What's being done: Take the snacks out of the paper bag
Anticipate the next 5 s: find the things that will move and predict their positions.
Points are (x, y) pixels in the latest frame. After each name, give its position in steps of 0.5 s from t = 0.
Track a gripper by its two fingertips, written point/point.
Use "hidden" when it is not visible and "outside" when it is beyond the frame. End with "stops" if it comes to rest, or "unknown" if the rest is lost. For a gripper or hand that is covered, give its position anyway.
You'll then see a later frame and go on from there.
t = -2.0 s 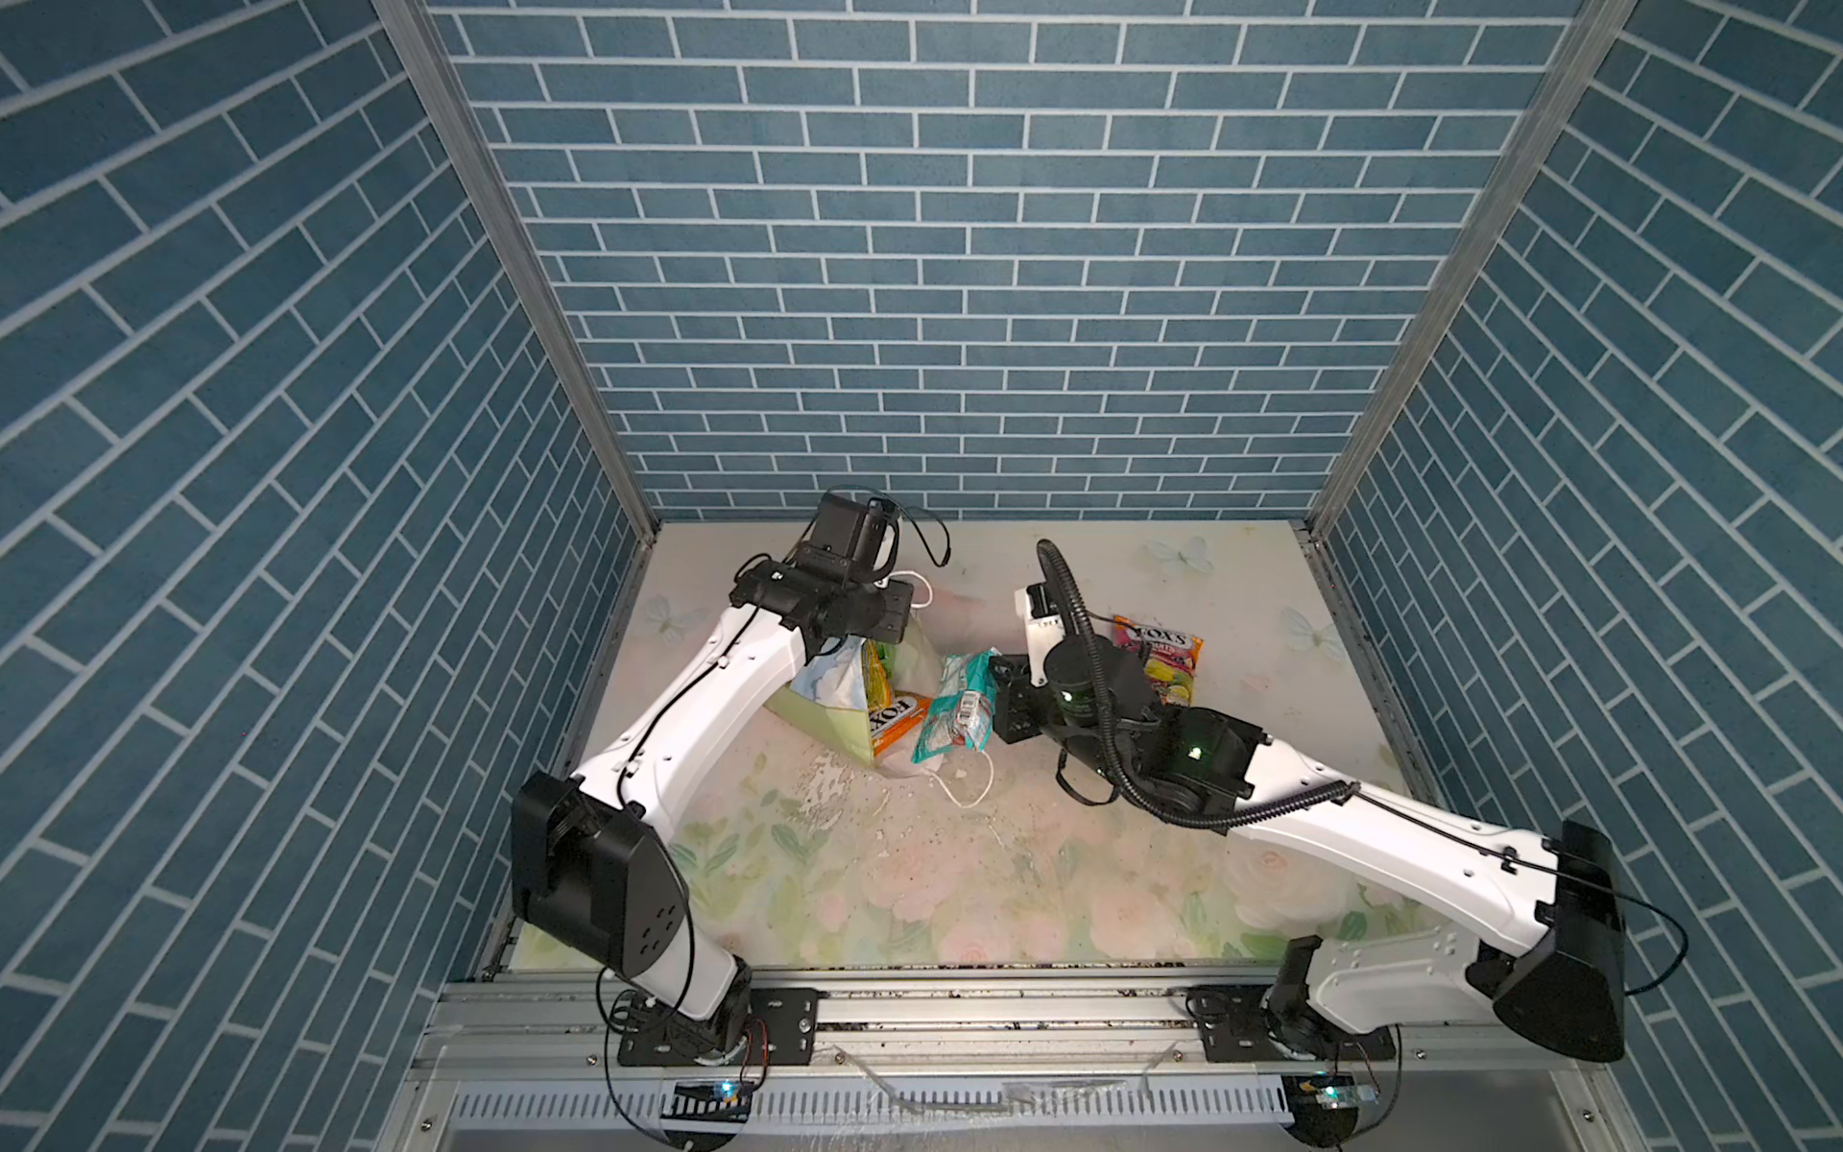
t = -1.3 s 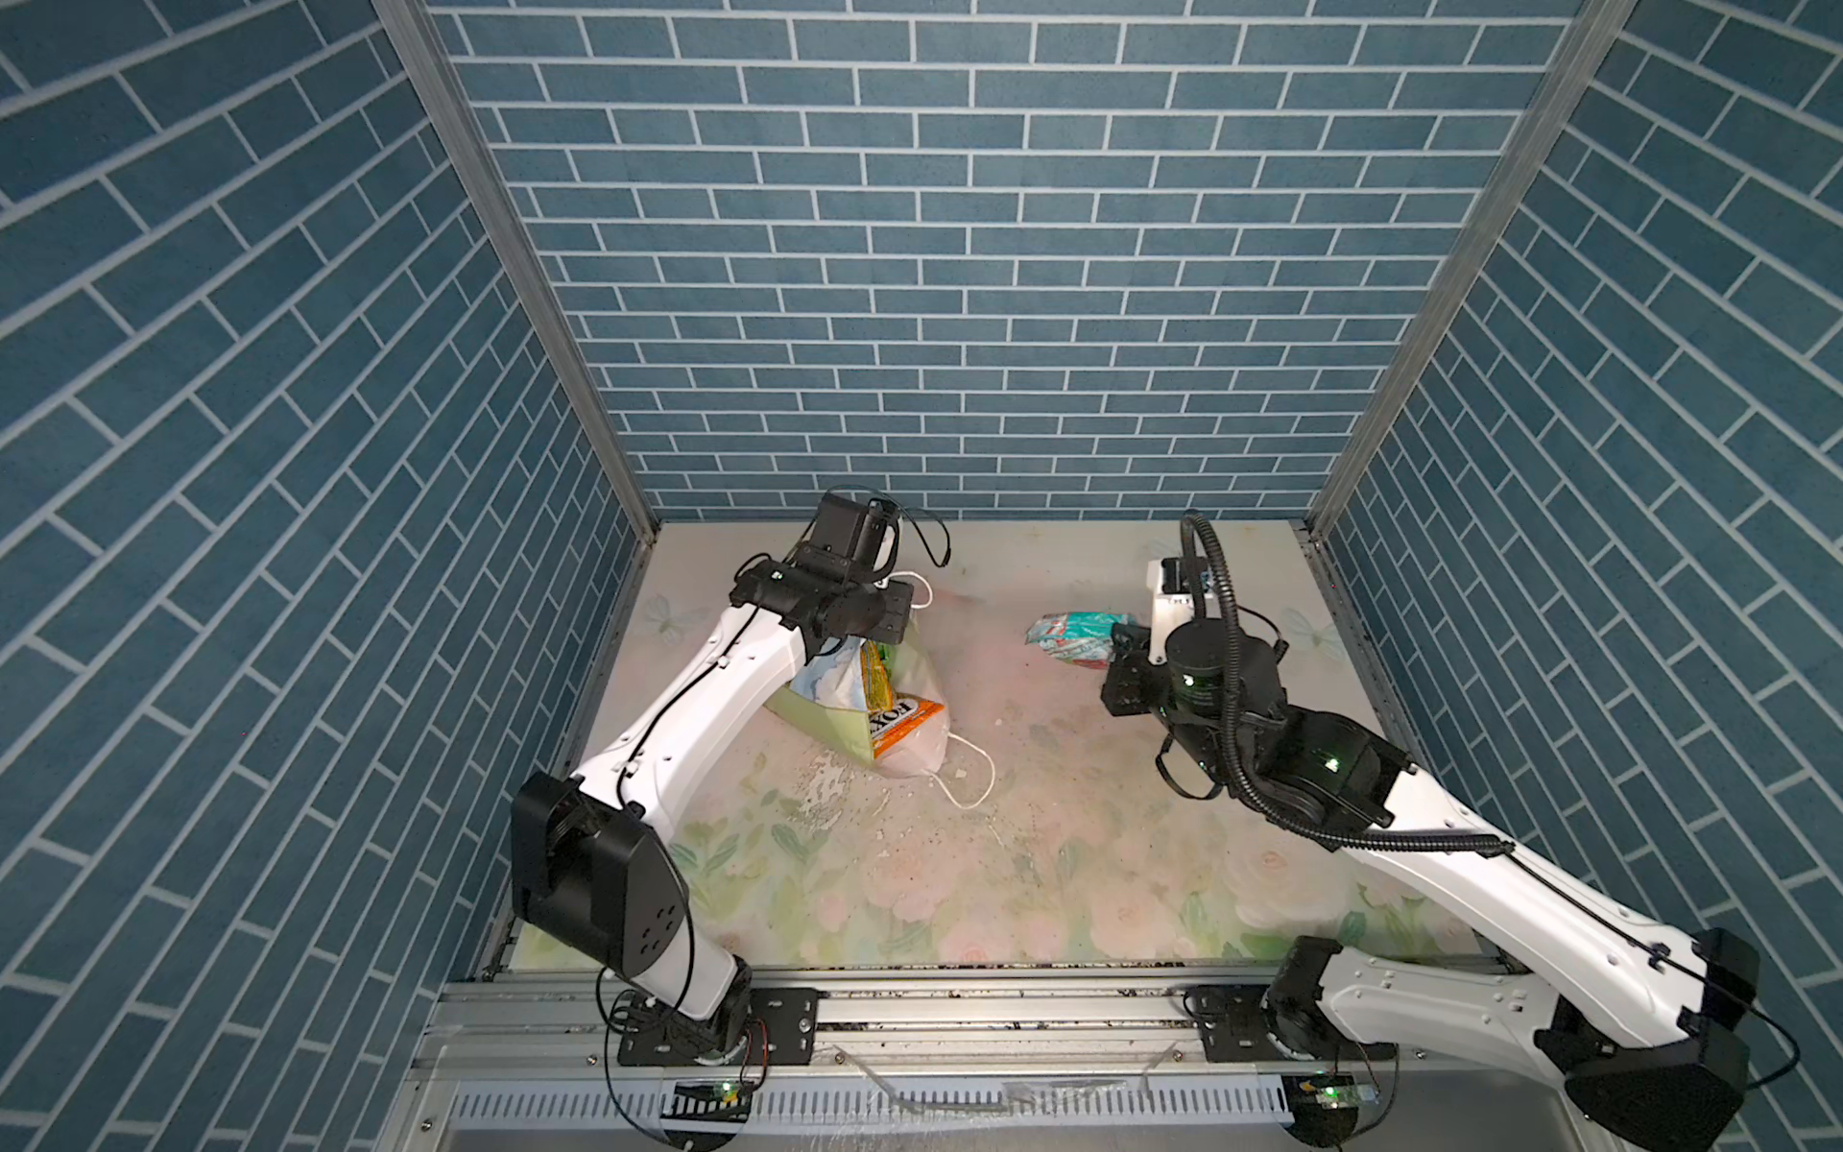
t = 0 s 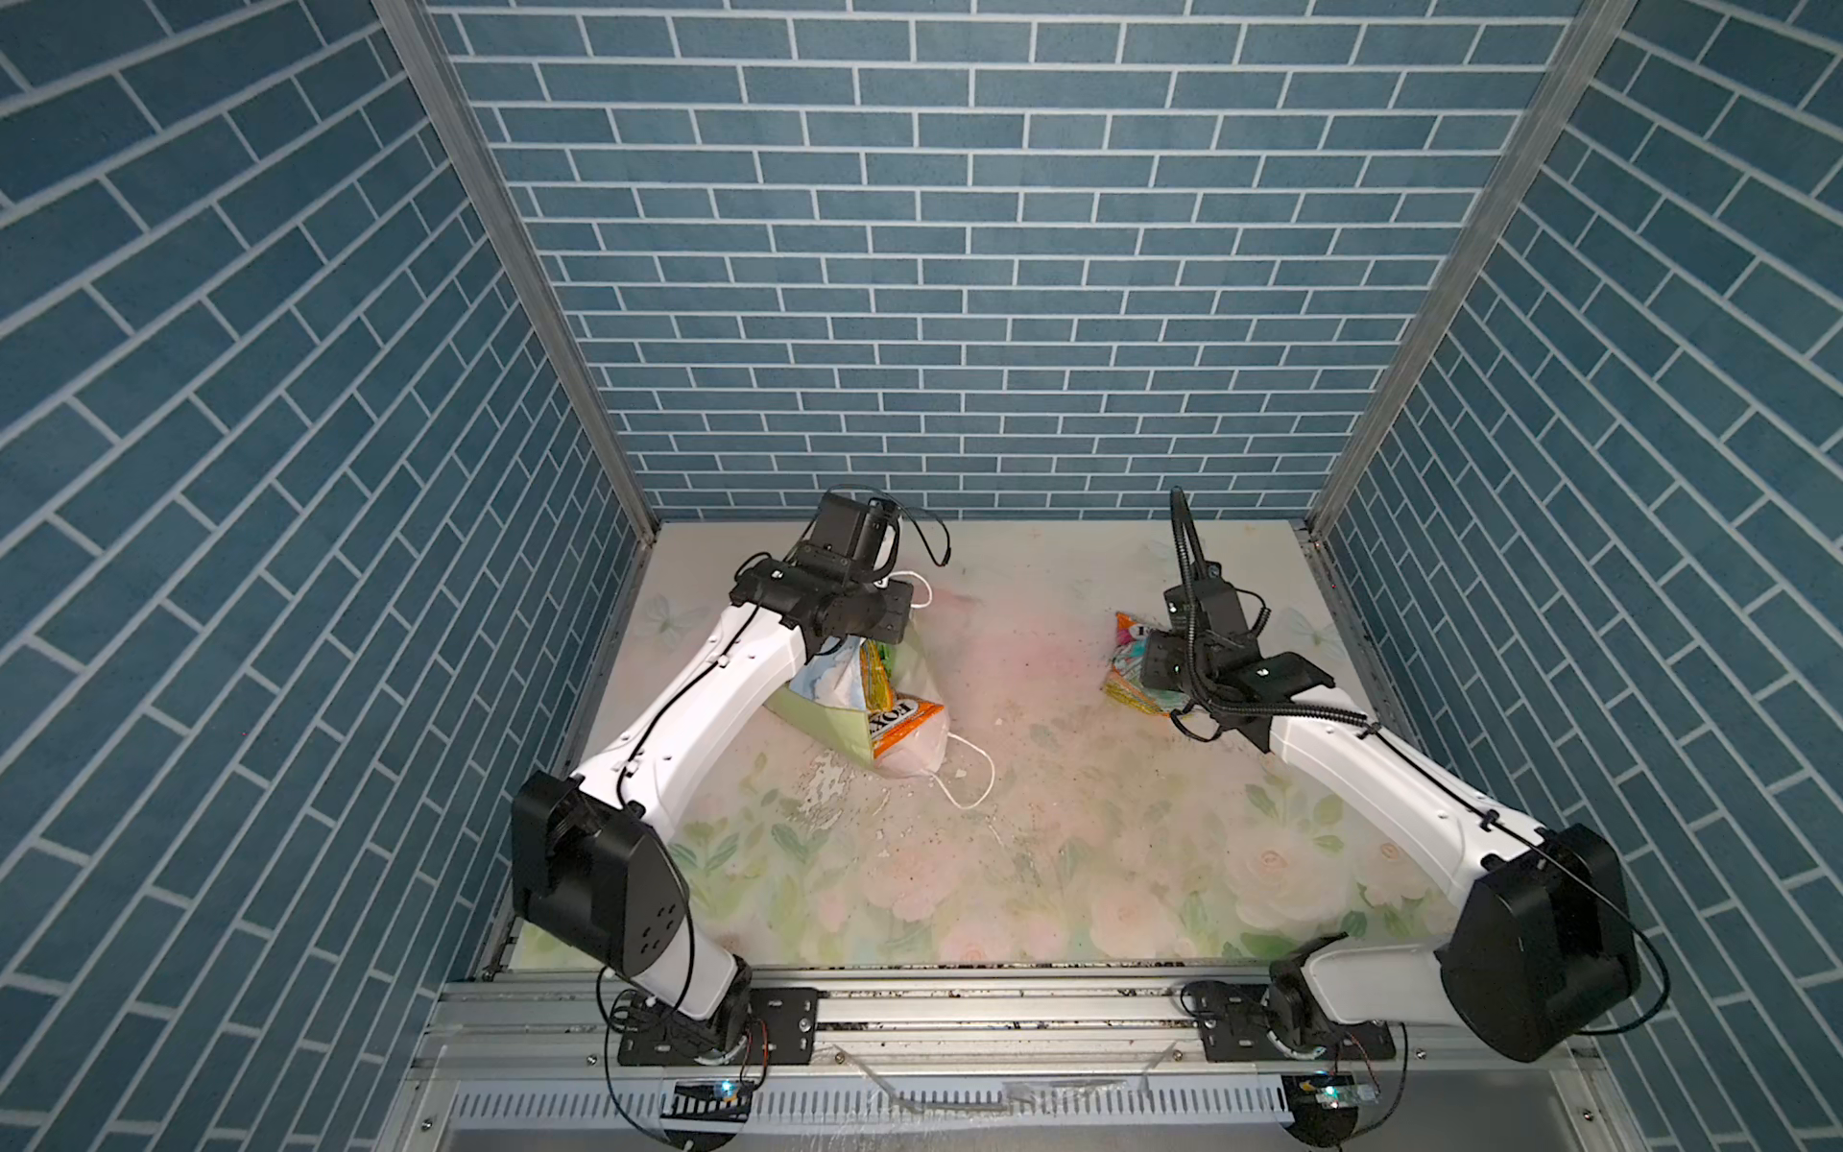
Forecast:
teal snack packet: (1149, 657) (1152, 671) (1080, 743) (1080, 743) (1080, 743) hidden (1080, 743) stops
robot's right gripper: (1167, 649)/(1169, 650) (1133, 615)/(1164, 618) (1126, 600)/(1180, 606) (1020, 657)/(1069, 649) (964, 691)/(1011, 679) (922, 721)/(967, 708) (903, 734)/(938, 725) (884, 724)/(920, 715) (874, 719)/(908, 710) (872, 709)/(906, 700) (866, 707)/(898, 699)

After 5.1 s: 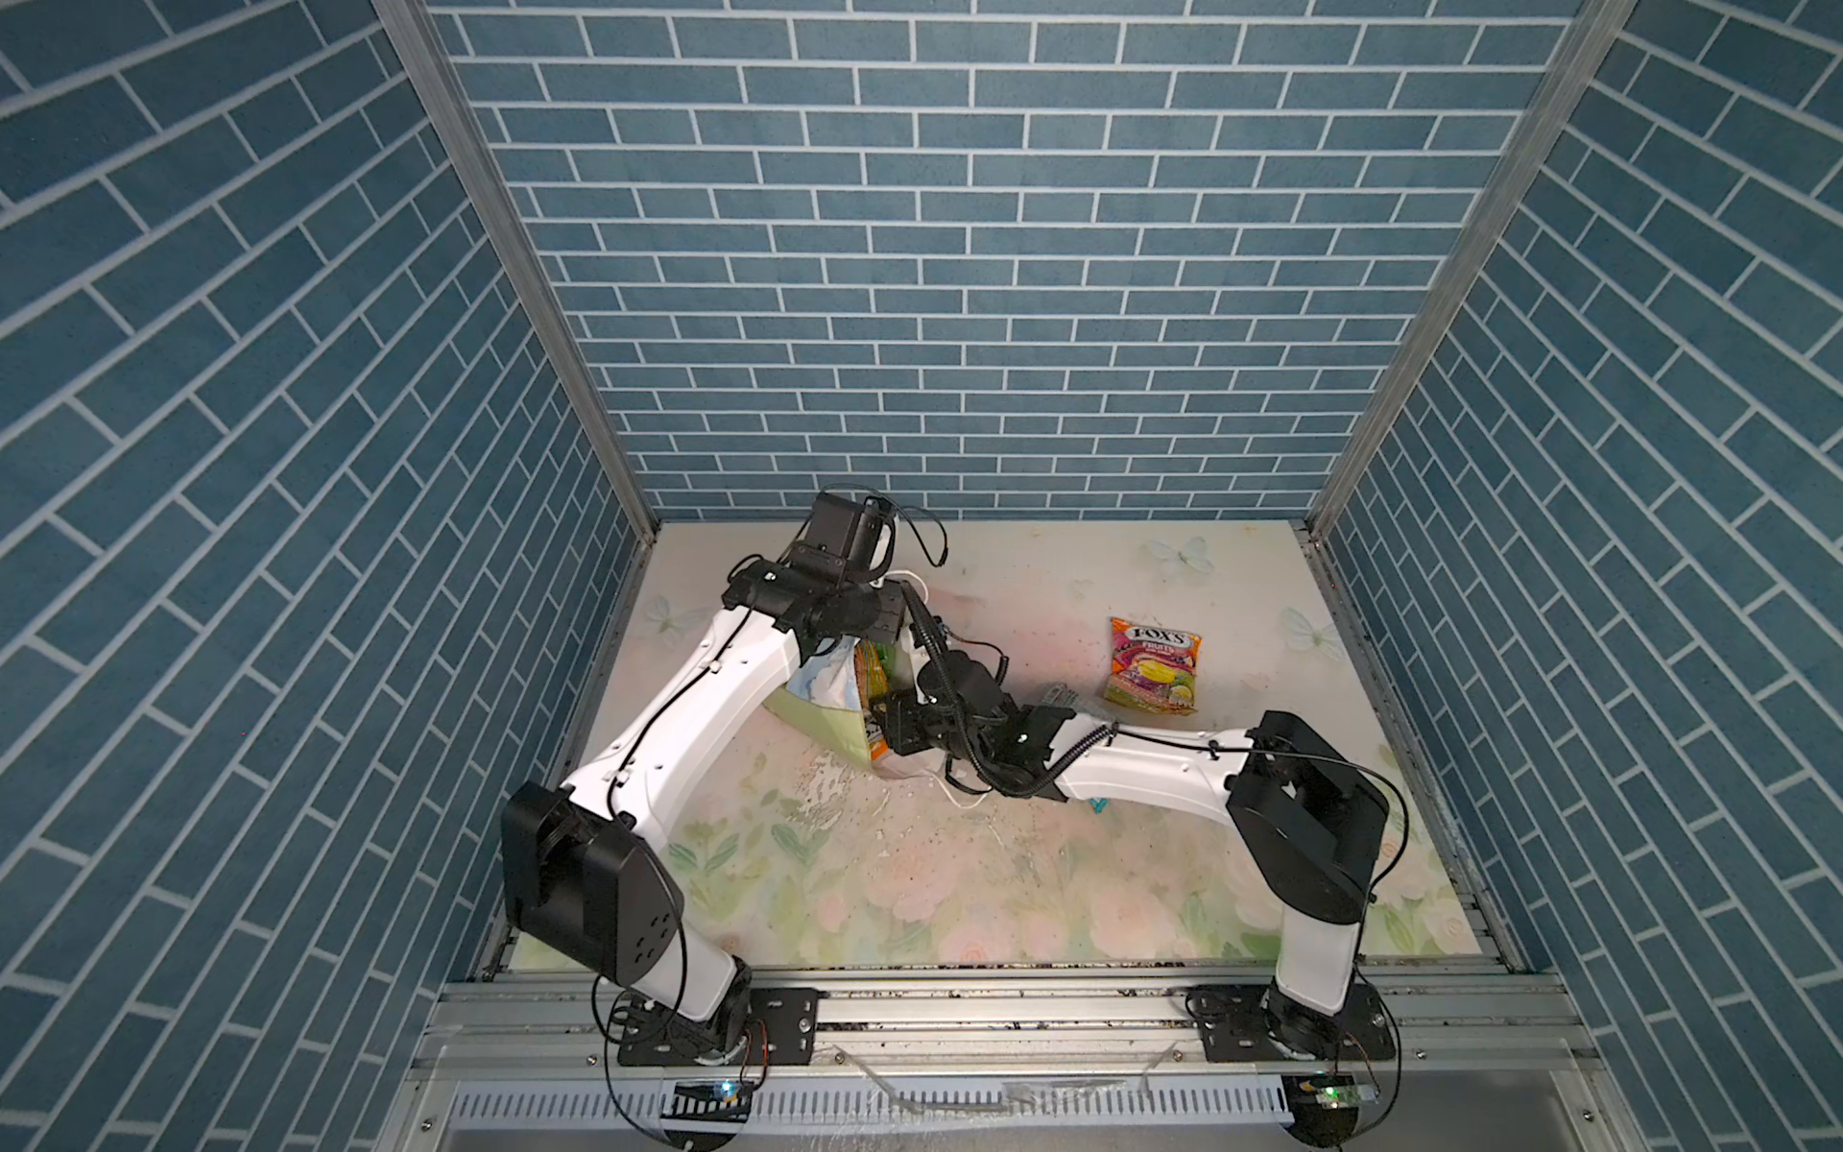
pink and yellow candy packet: (872, 677) (872, 677) (872, 680) (880, 684) (890, 688) (899, 688) (907, 685) (913, 684) (919, 683) (930, 680) (965, 662)
robot's right gripper: (869, 706)/(899, 699) (867, 696)/(894, 690) (873, 689)/(882, 687) (890, 685)/(892, 684) (914, 679)/(916, 679) (929, 674)/(931, 673) (939, 671)/(940, 671) (942, 666)/(944, 666) (949, 665)/(950, 665) (959, 663)/(960, 662) (992, 652)/(993, 652)

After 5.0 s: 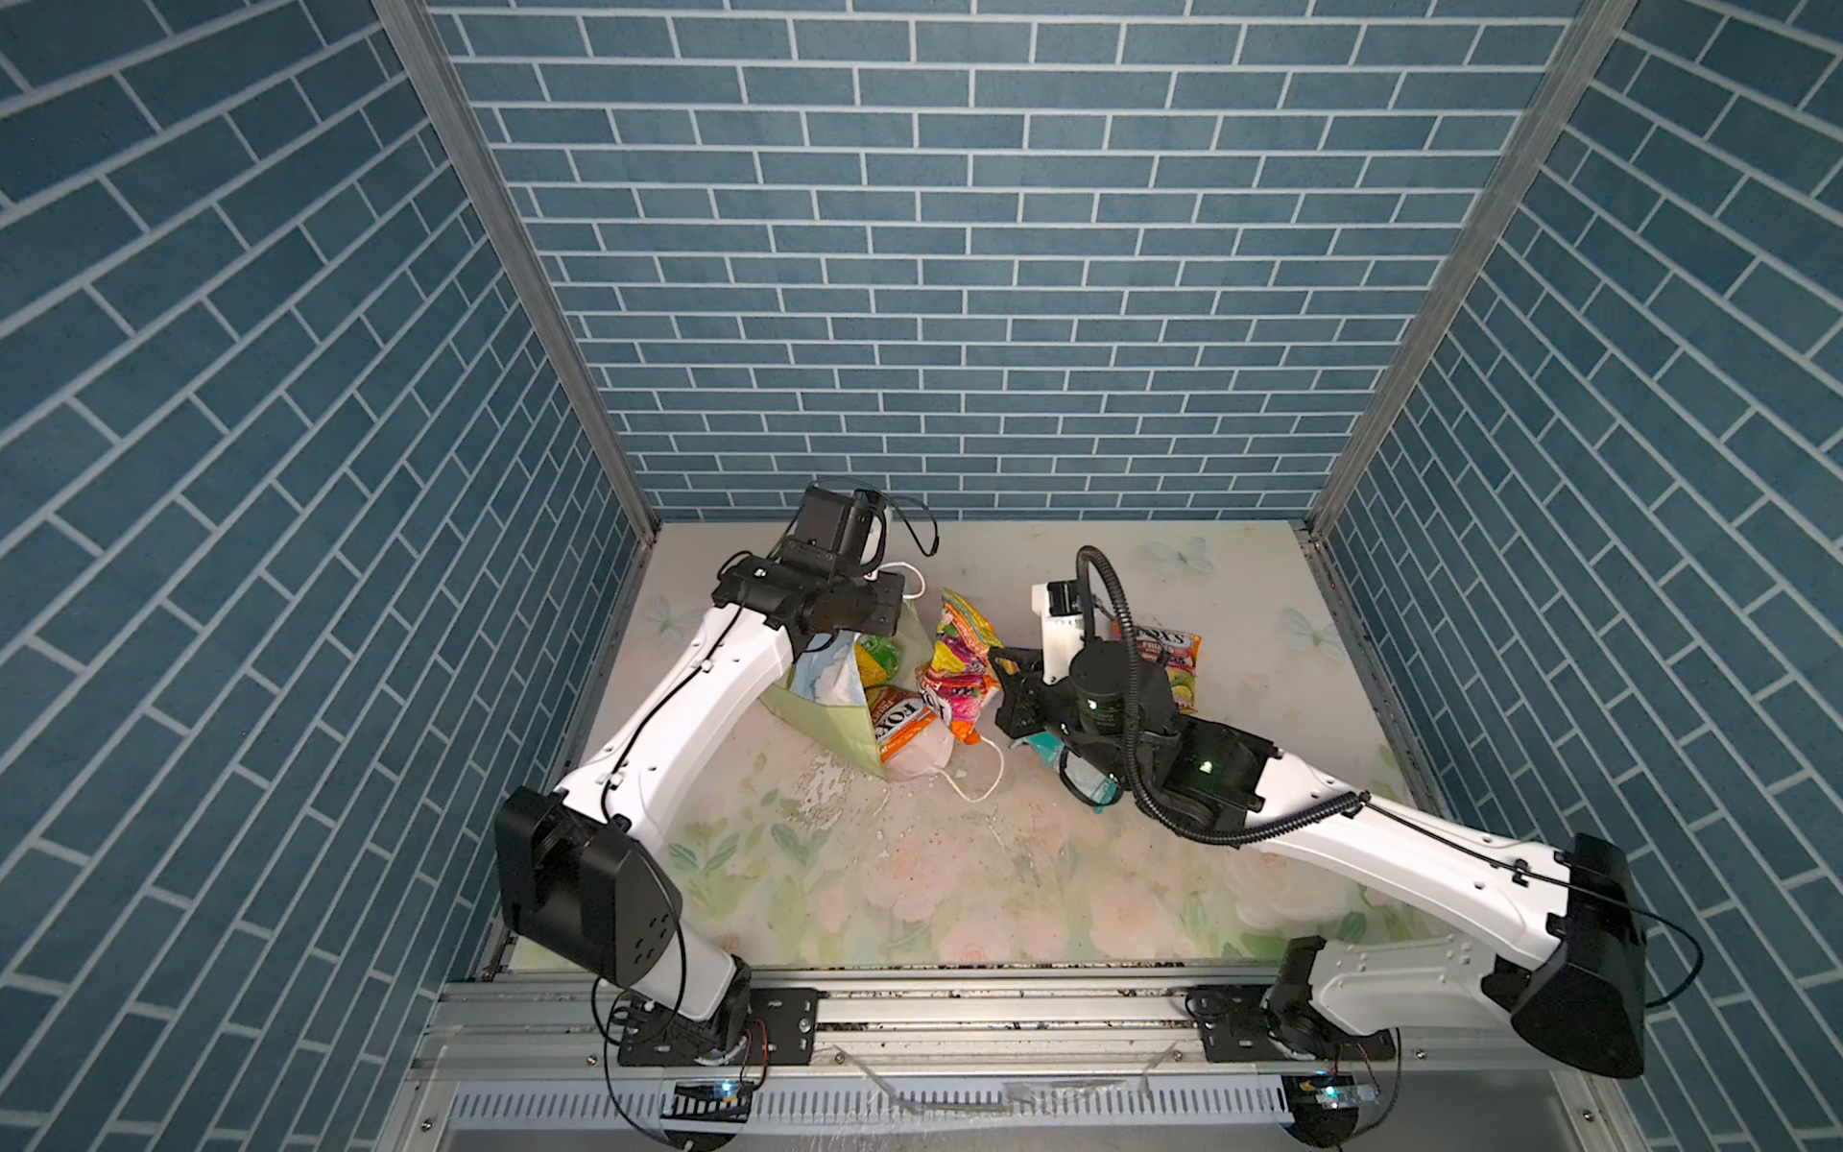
pink and yellow candy packet: (965, 662) (1004, 649) (1053, 647) (1107, 657) (1110, 660) (1098, 656) stops
robot's right gripper: (992, 652)/(993, 652) (1019, 641)/(1021, 641) (1080, 627)/(1082, 627) (1130, 651)/(1132, 651) (1143, 662)/(1145, 662) (1090, 627)/(1153, 638) (1091, 625)/(1154, 636) (1094, 616)/(1154, 625) (1049, 656)/(1110, 656) (1005, 670)/(1066, 663) (962, 682)/(1022, 671)

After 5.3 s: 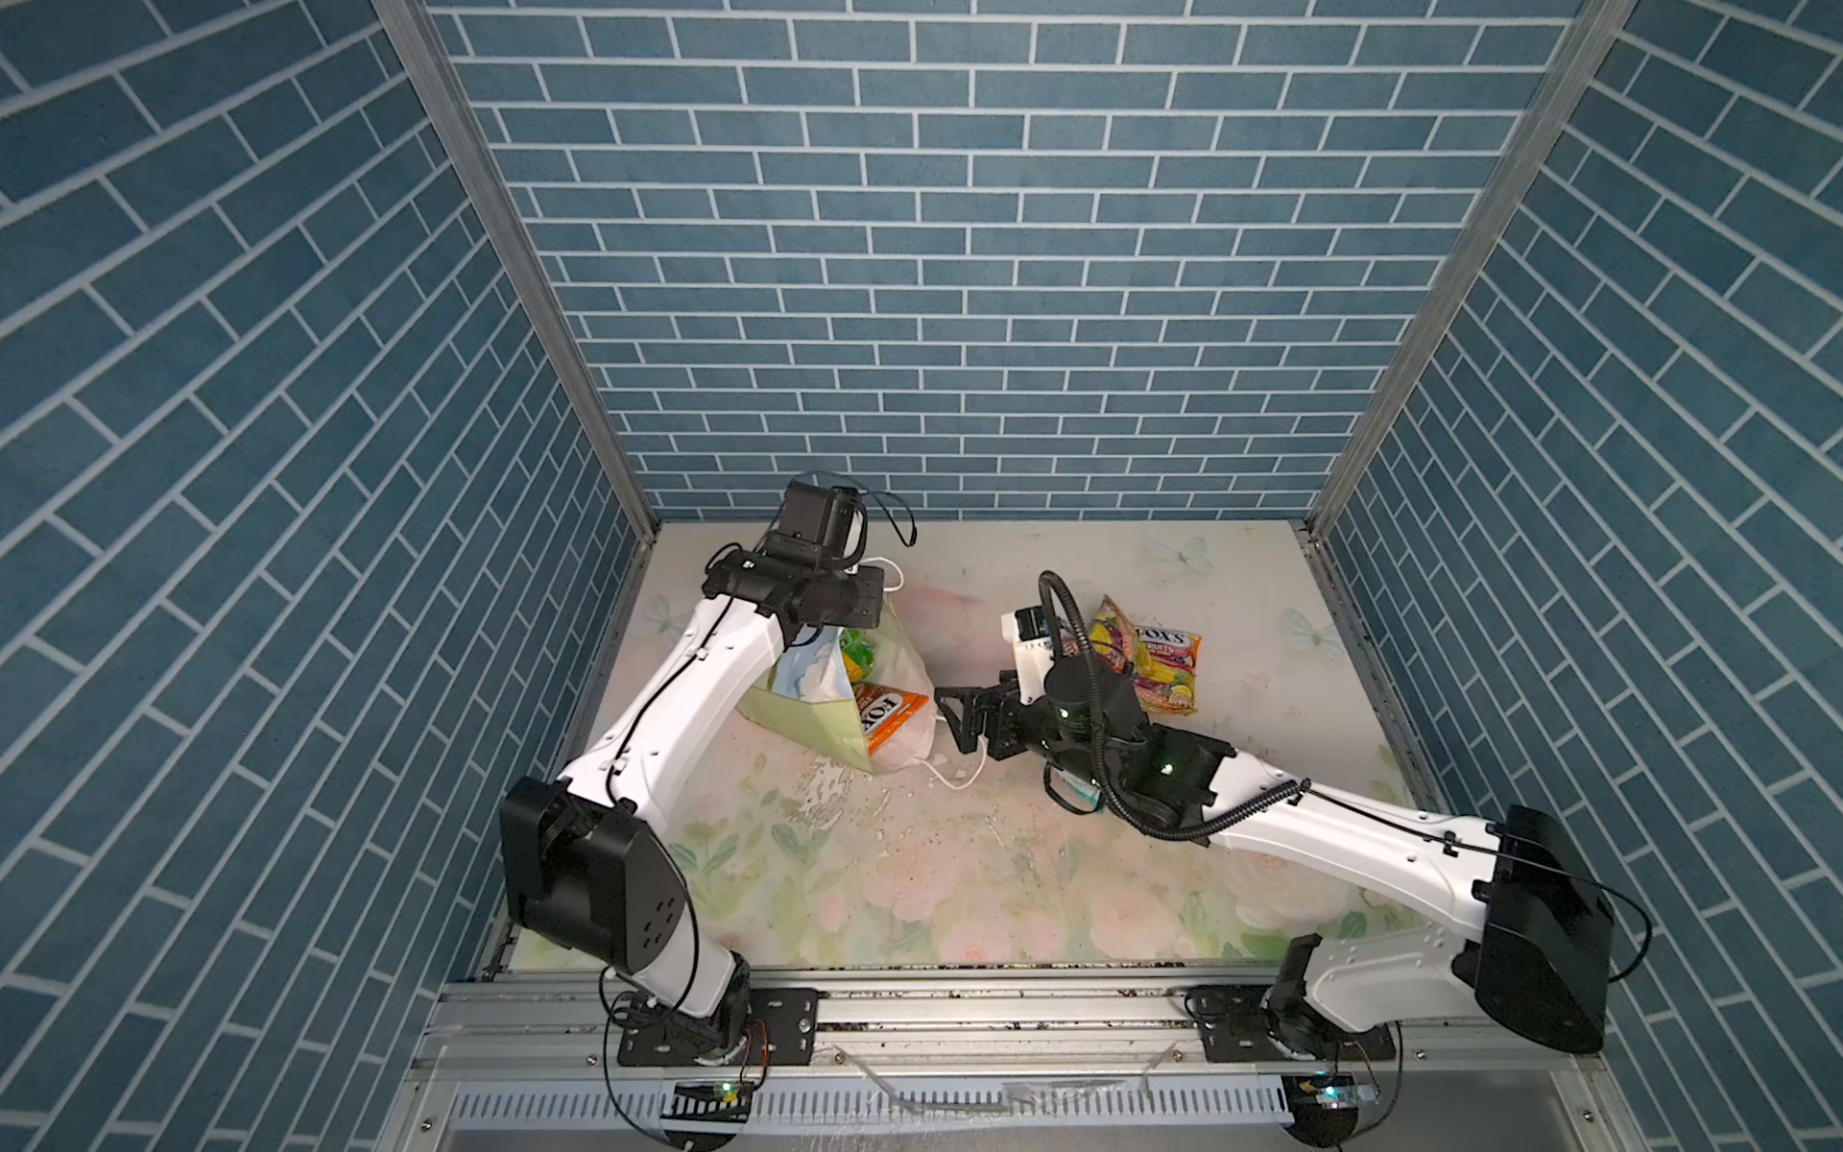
robot's right gripper: (937, 694)/(997, 679) (914, 717)/(969, 701) (896, 728)/(943, 722) (889, 739)/(932, 735) (880, 732)/(919, 729) (869, 722)/(908, 720) (868, 726)/(907, 723) (868, 724)/(900, 723) (881, 719)/(895, 719) (887, 717)/(893, 717) (895, 715)/(896, 715)

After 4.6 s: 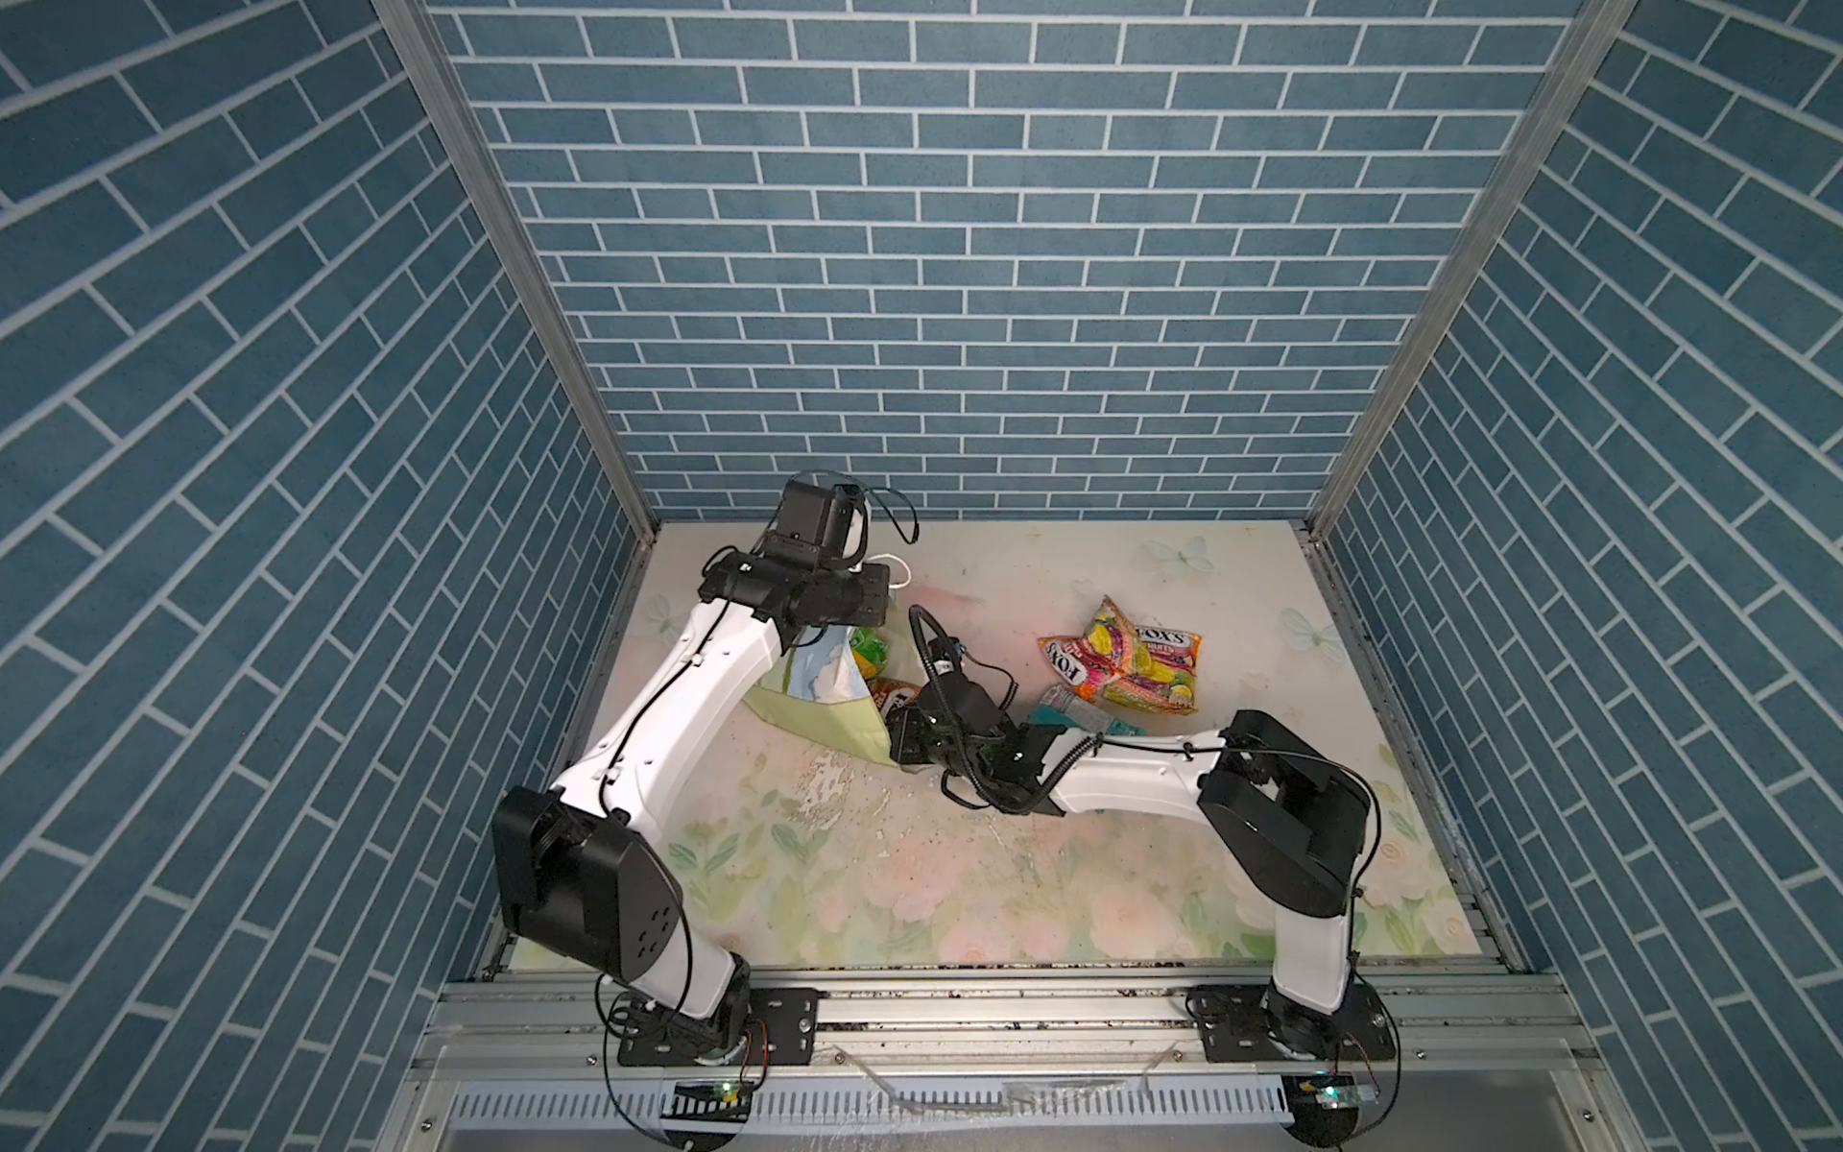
orange candy packet: (893, 708) (896, 706) (902, 698) (908, 692) (910, 688) (913, 683) (913, 680) (918, 669) (930, 661) (972, 636) (1014, 617)
robot's right gripper: (889, 716)/(893, 716) (897, 714)/(898, 714) (908, 700)/(910, 700) (913, 689)/(915, 689) (916, 686)/(918, 686) (913, 677)/(914, 677) (914, 674)/(916, 674) (922, 665)/(923, 665) (945, 655)/(947, 654) (980, 637)/(982, 637) (1024, 613)/(1025, 613)

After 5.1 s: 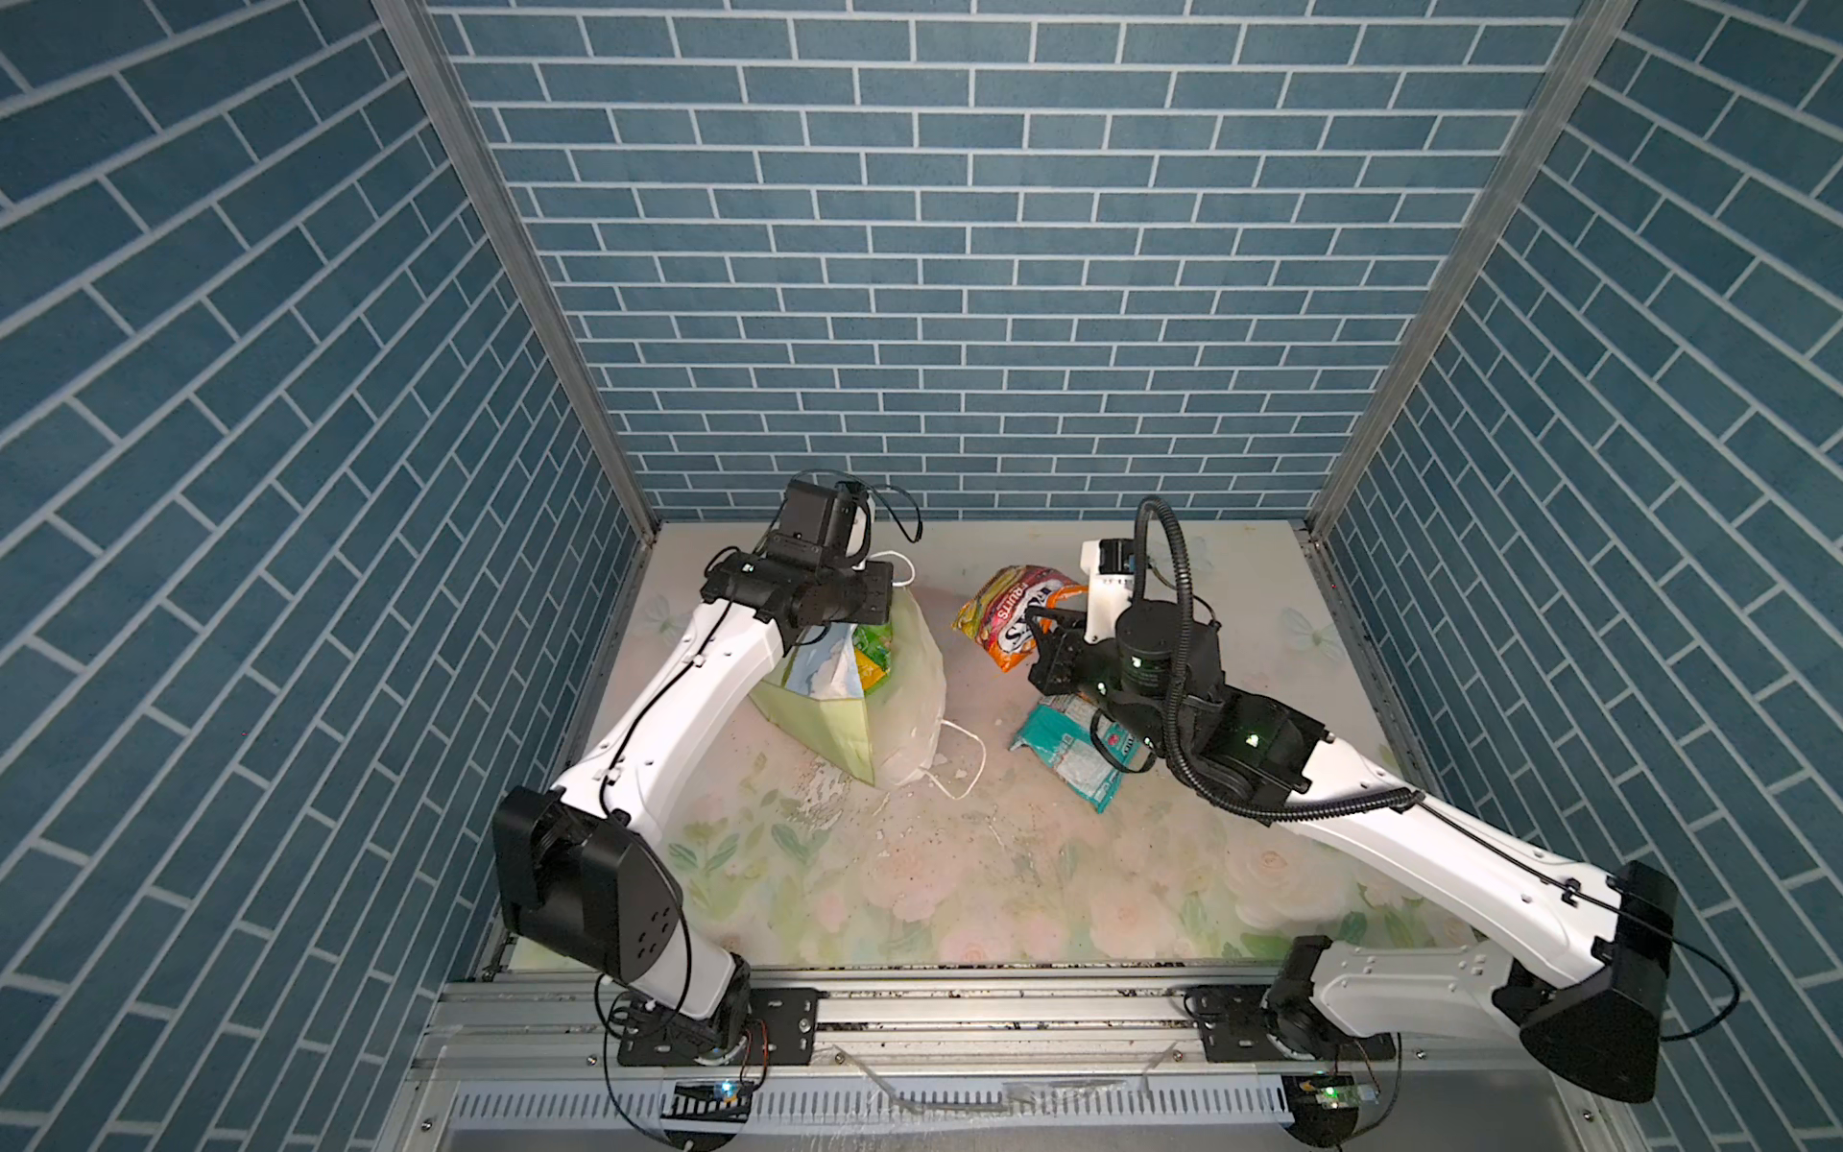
orange candy packet: (1022, 613) (1098, 611) (1169, 622) (1220, 634) (1241, 636) (1241, 631) (1222, 635) (1207, 636) stops
robot's right gripper: (1030, 610)/(1031, 610) (1096, 595)/(1098, 595) (1172, 609)/(1173, 609) (1238, 629)/(1239, 629) (1263, 623)/(1265, 623) (1244, 620)/(1246, 620) (1193, 621)/(1214, 623) (1158, 609)/(1203, 620) (1065, 622)/(1109, 624) (1017, 641)/(1068, 639) (992, 668)/(1044, 661)

